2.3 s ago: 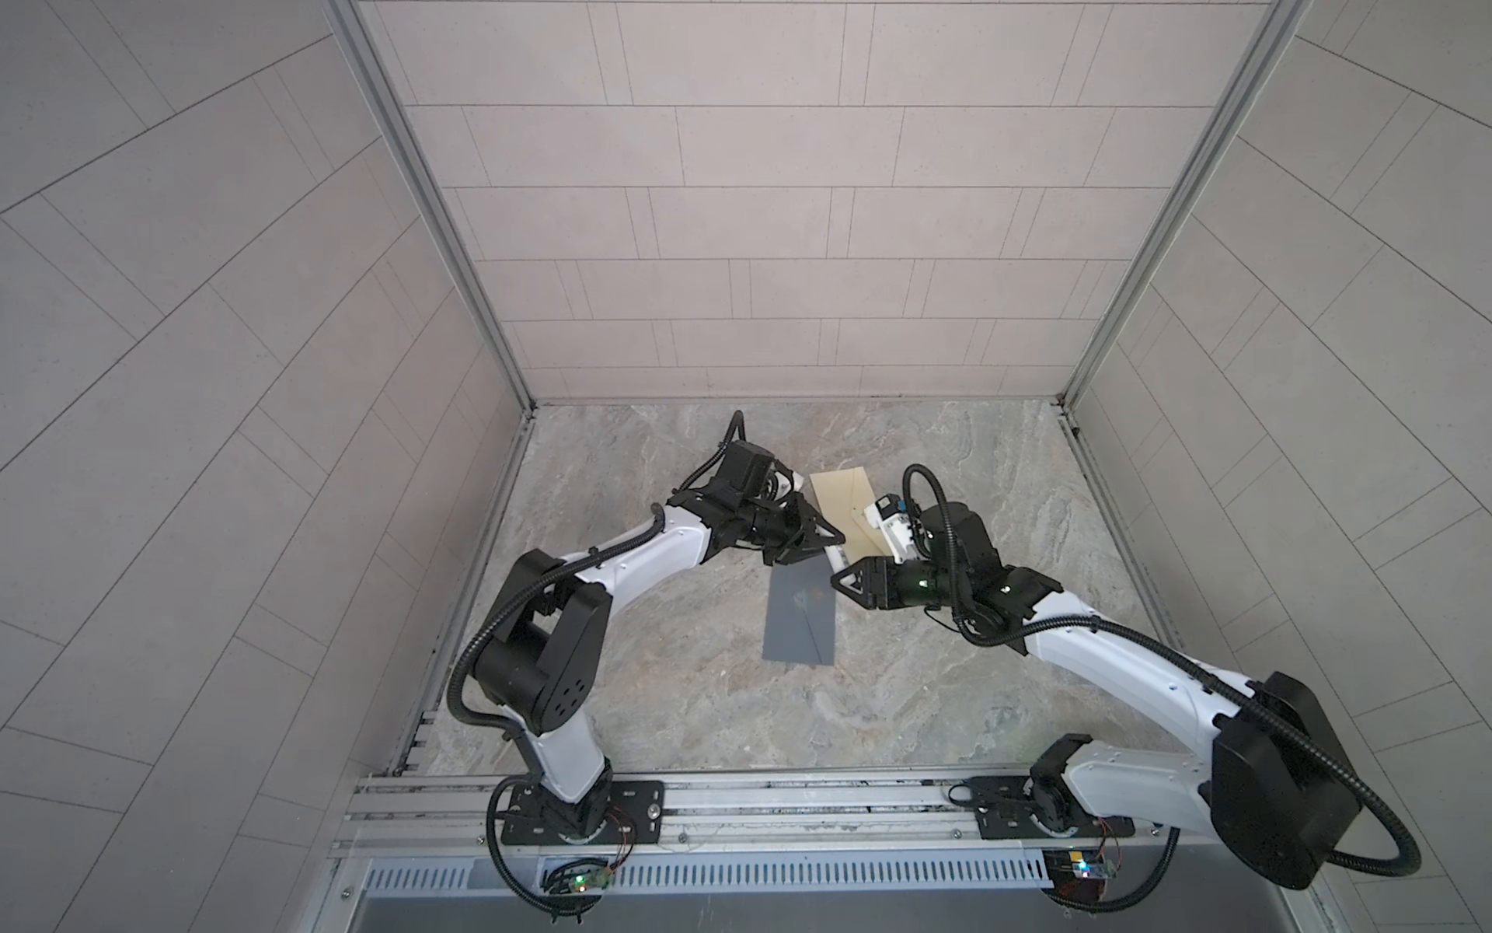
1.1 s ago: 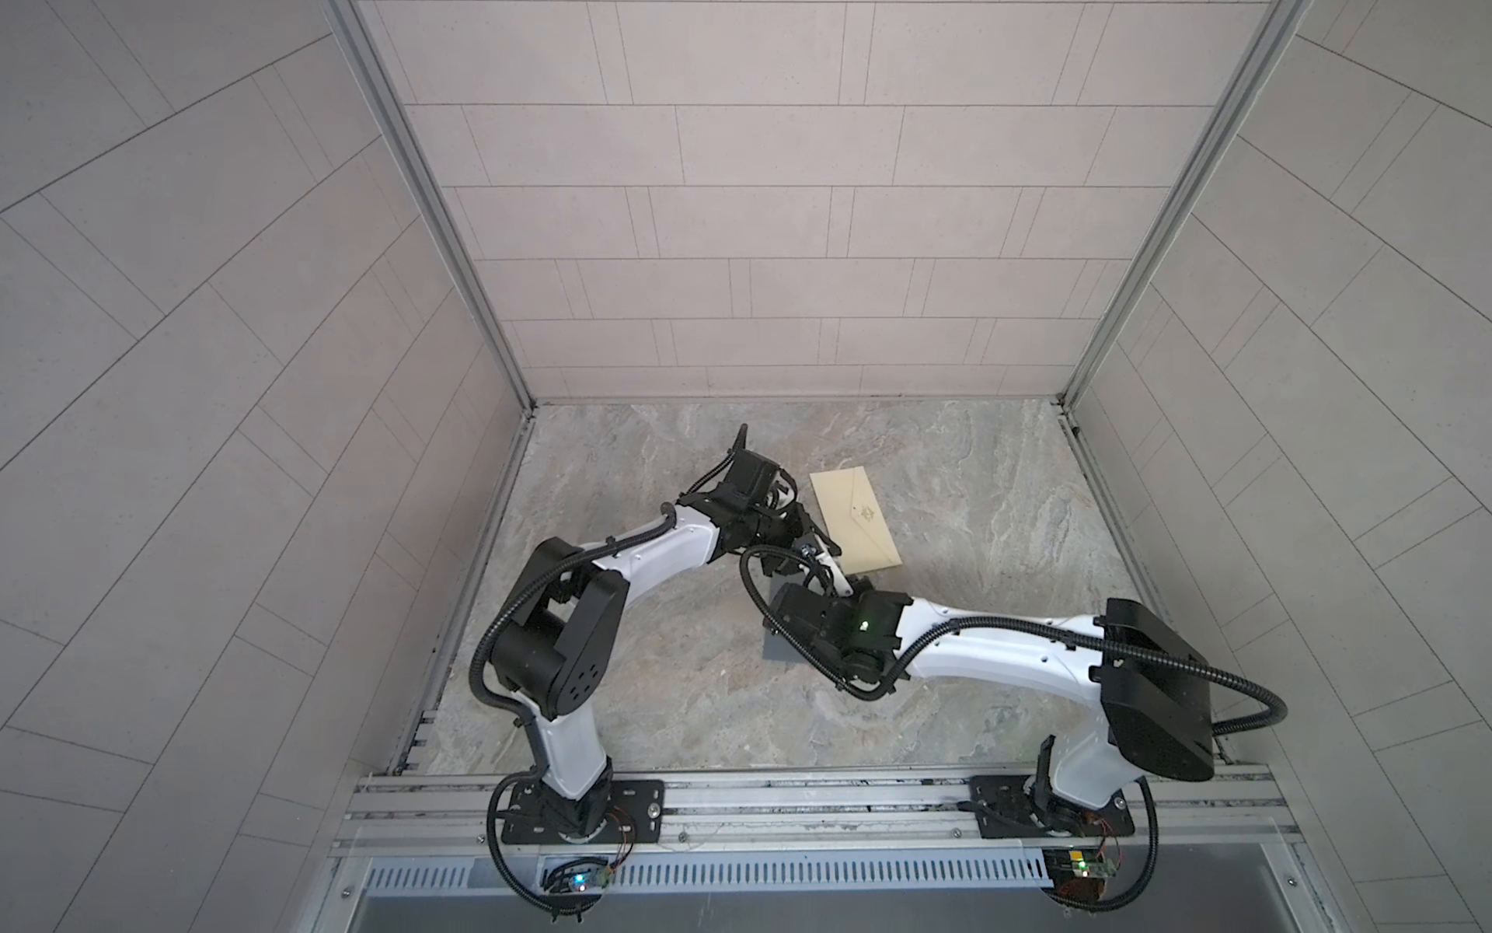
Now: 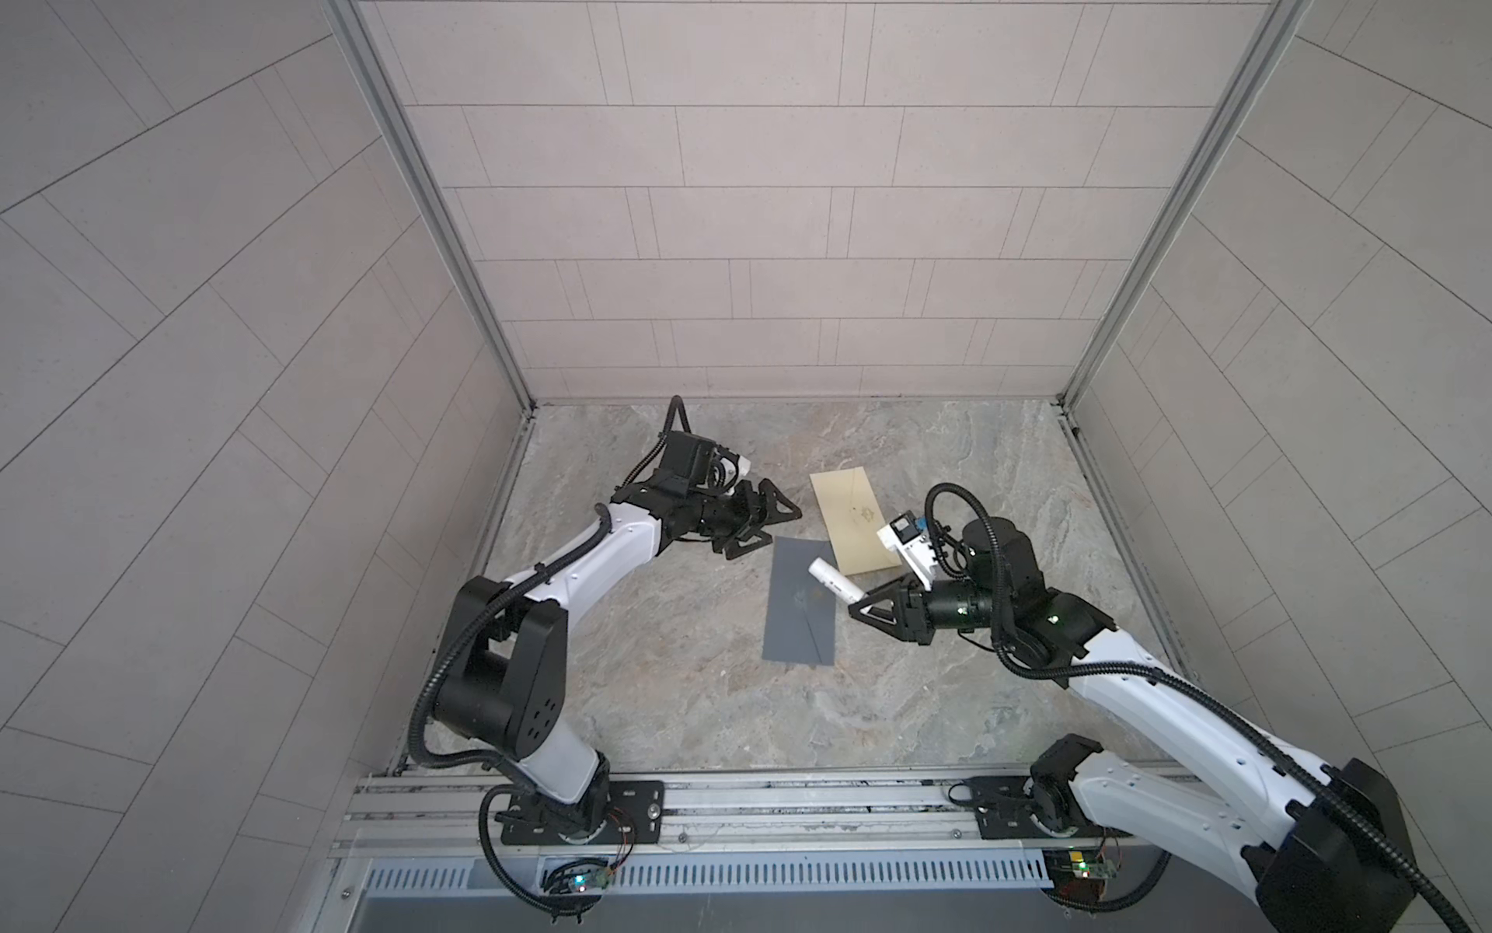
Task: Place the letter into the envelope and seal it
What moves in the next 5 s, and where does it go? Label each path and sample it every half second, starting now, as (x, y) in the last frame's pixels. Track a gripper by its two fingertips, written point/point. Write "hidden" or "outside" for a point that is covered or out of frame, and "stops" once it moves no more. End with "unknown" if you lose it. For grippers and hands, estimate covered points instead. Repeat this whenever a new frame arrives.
white glue stick: (837, 583) (844, 564) (848, 571) (851, 574) (850, 574) (844, 576) (840, 570) (841, 553) (836, 545) stops
translucent glue cap: hidden (709, 550) (709, 550) (709, 550) (715, 549) (751, 536) (785, 523) (795, 519) stops
left gripper: (802, 513)/(772, 541) (765, 515)/(730, 532) (734, 544)/(690, 551) (728, 550)/(692, 555) (729, 552)/(706, 554) (763, 532)/(741, 539) (796, 513)/(776, 527) (804, 508)/(785, 525) stops
right gripper: (849, 611)/(867, 595) (851, 590)/(870, 574) (853, 594)/(872, 578) (855, 597)/(874, 581) (854, 598)/(873, 582) (851, 602)/(870, 585) (848, 595)/(866, 580) (847, 577)/(863, 562) stops

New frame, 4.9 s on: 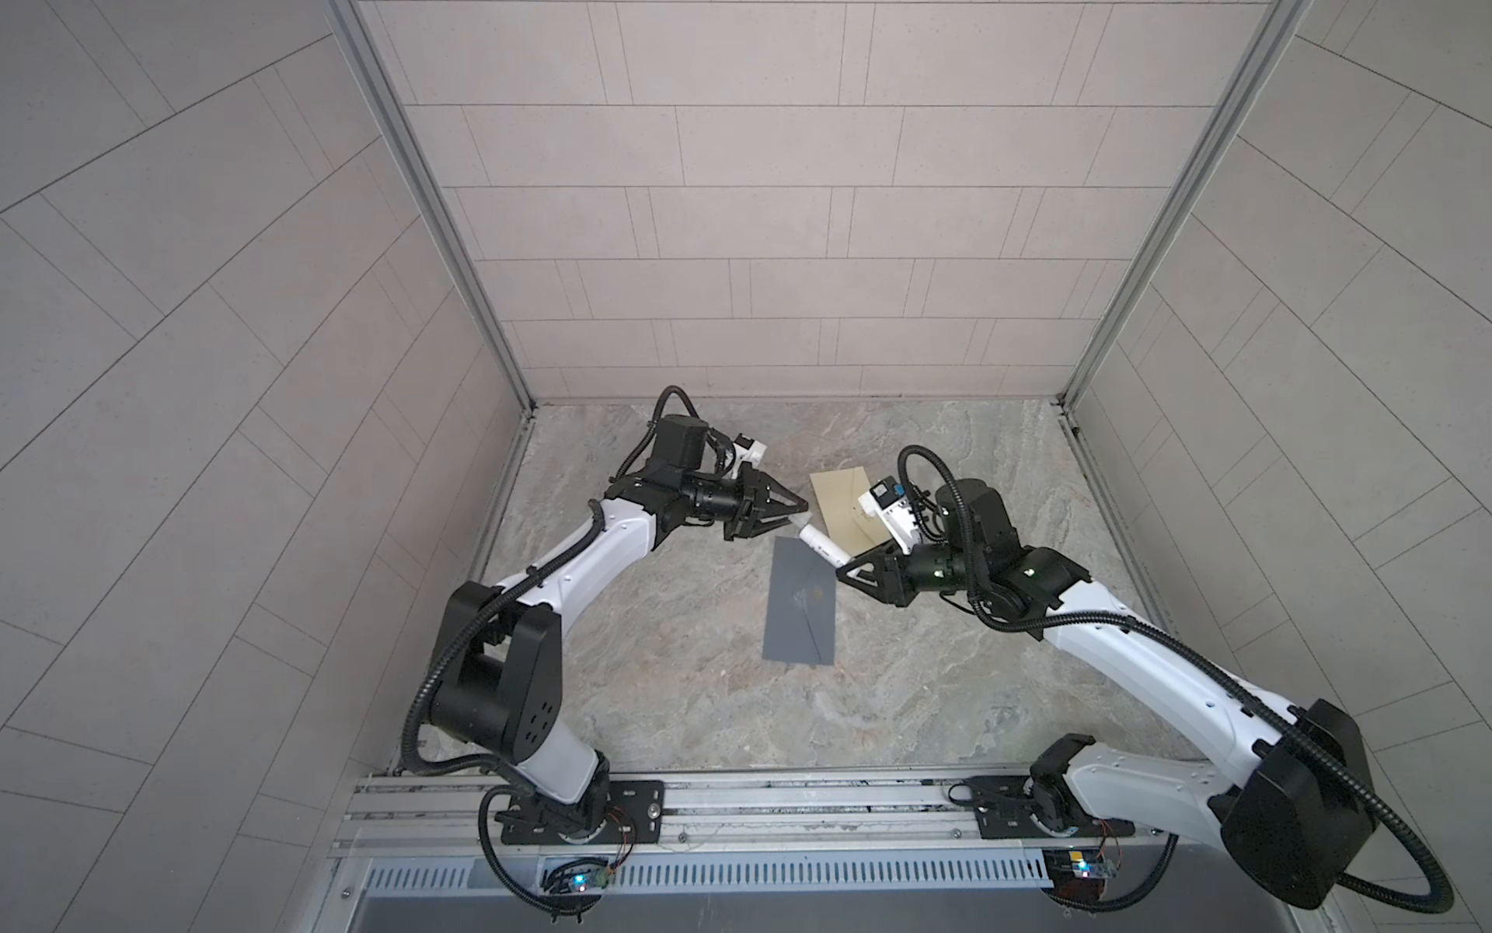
white glue stick: (828, 550) (830, 549) (831, 549) (837, 545) (845, 540) (852, 535) (856, 529) (858, 525) (863, 525) (874, 520) (877, 520)
translucent glue cap: (800, 518) (802, 522) (804, 526) (808, 522) (815, 513) (821, 506) (824, 503) (828, 499) stops
left gripper: (809, 506)/(790, 525) (812, 510)/(792, 528) (815, 514)/(794, 531) (819, 510)/(800, 527) (825, 501)/(807, 519) (831, 494)/(814, 513) (833, 489)/(817, 510) (835, 485)/(821, 506) (839, 485)/(823, 506) (846, 490)/(830, 508) (844, 497)/(825, 515)
right gripper: (837, 574)/(853, 560) (840, 573)/(856, 559) (843, 572)/(859, 558) (847, 569)/(864, 555) (852, 565)/(870, 551) (857, 561)/(875, 547) (863, 555)/(881, 541) (863, 550)/(881, 539) (867, 550)/(886, 536) (879, 546)/(898, 534) (881, 546)/(900, 534)

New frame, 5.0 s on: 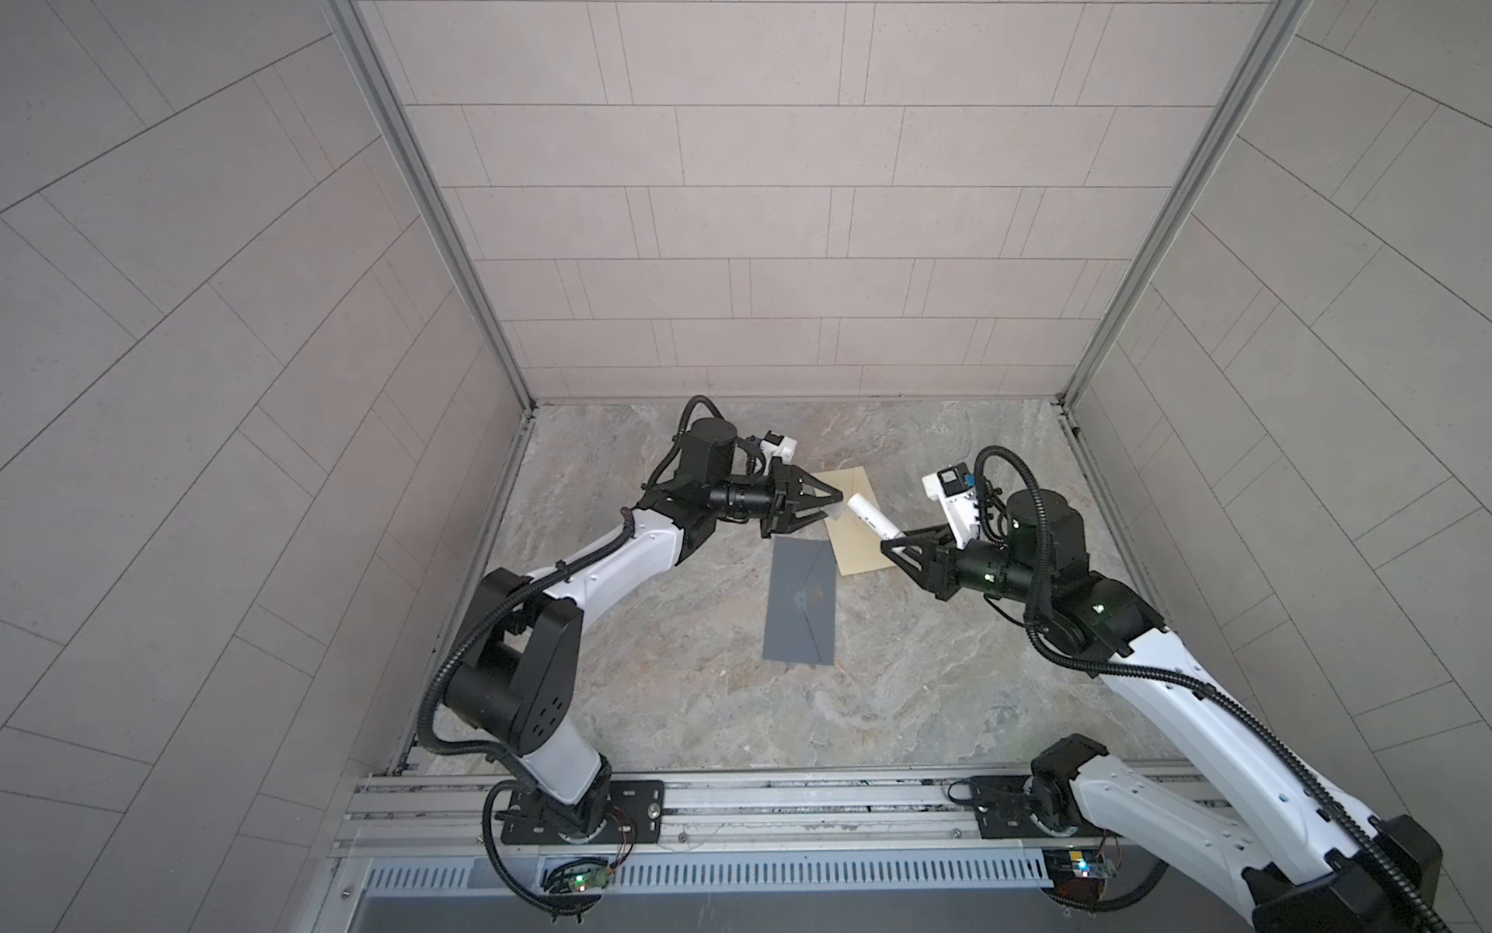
white glue stick: (877, 520) (873, 524) (866, 521) (862, 525) (857, 529) (856, 538) (856, 535) (859, 539) (861, 549) (862, 561) (859, 569)
translucent glue cap: (835, 508) (837, 501) (837, 501) (836, 502) (832, 509) (832, 522) (840, 522) (845, 529) (845, 539) (842, 550) (838, 558)
left gripper: (844, 497)/(825, 515) (846, 489)/(828, 508) (844, 487)/(828, 508) (843, 489)/(827, 509) (841, 498)/(823, 516) (841, 511)/(824, 527) (851, 513)/(837, 530) (860, 519)/(845, 537) (863, 528)/(843, 545) (860, 536)/(835, 553) (853, 547)/(827, 560)
right gripper: (881, 546)/(900, 534) (878, 551)/(896, 540) (871, 547)/(890, 535) (866, 551)/(885, 540) (861, 557)/(879, 544) (861, 561)/(878, 547) (858, 557)/(877, 543) (859, 560)/(878, 546) (862, 570)/(881, 555) (865, 582)/(884, 566) (864, 590)/(882, 574)

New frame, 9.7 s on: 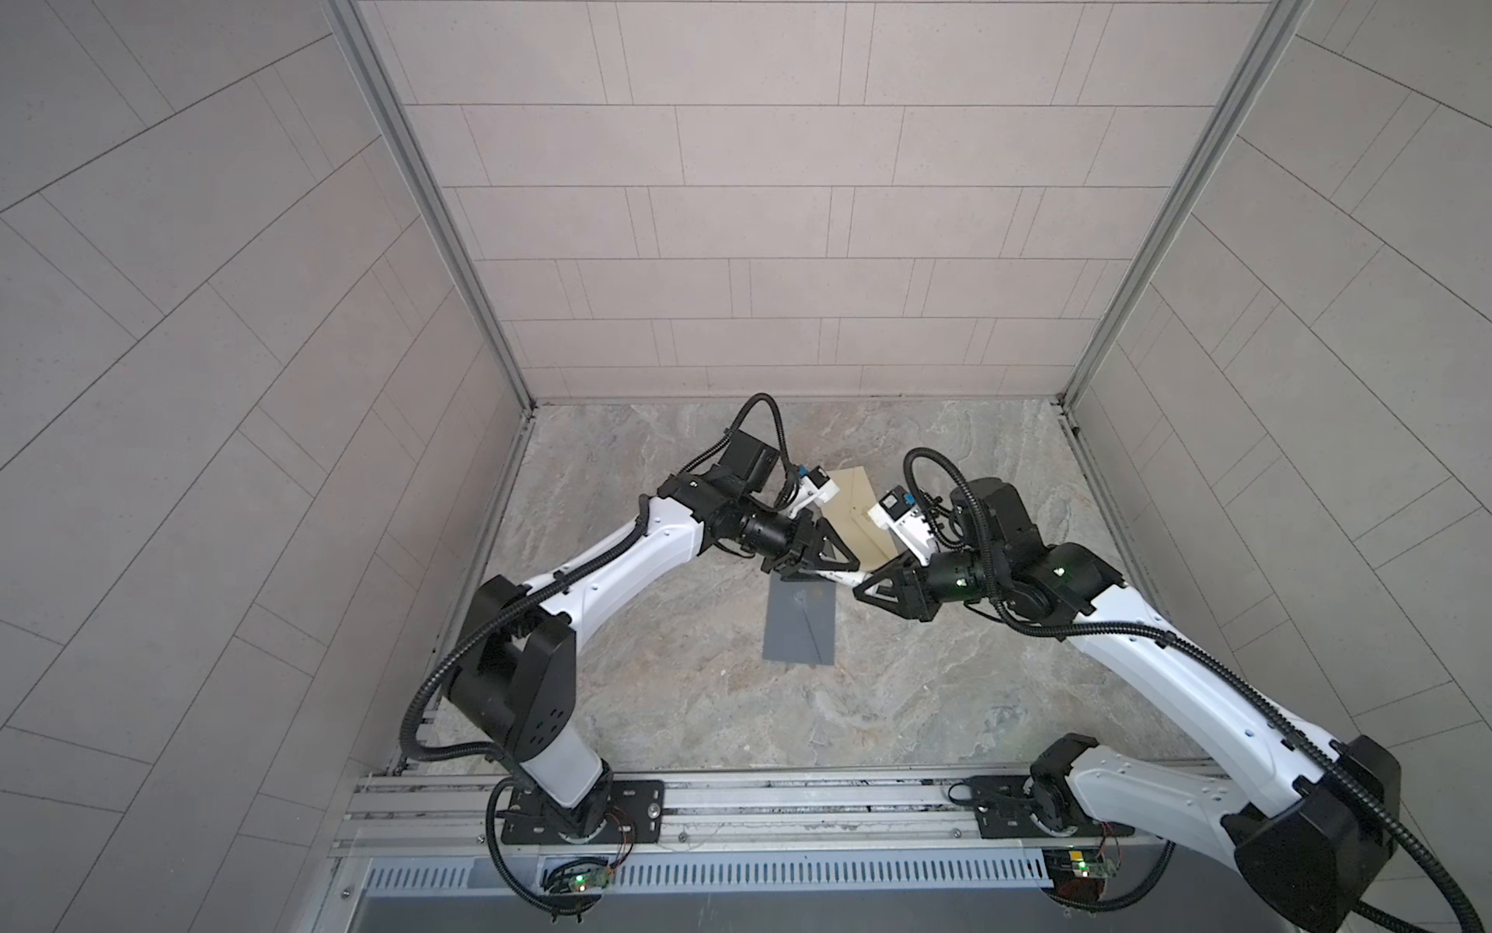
white glue stick: (846, 578) (834, 580) (822, 577) (836, 562) (862, 546) (849, 563) stops
translucent glue cap: (830, 571) (817, 573) (807, 569) (824, 550) (853, 531) (843, 545) stops
left gripper: (860, 567)/(830, 576) (850, 567)/(815, 576) (840, 563)/(803, 573) (820, 545)/(787, 561) (770, 529)/(747, 551) (730, 543)/(705, 560) (730, 548)/(704, 564) (684, 543)/(657, 558) (655, 533)/(601, 554) (646, 523)/(555, 553) (648, 536)/(559, 550)
right gripper: (853, 595)/(870, 576) (839, 595)/(855, 577) (824, 593)/(841, 577) (837, 580)/(855, 566) (862, 568)/(881, 555) (846, 580)/(866, 567) (836, 585)/(863, 574) (870, 556)/(915, 549) (921, 542)/(990, 541) (967, 543)/(1060, 548) (961, 536)/(1051, 541)

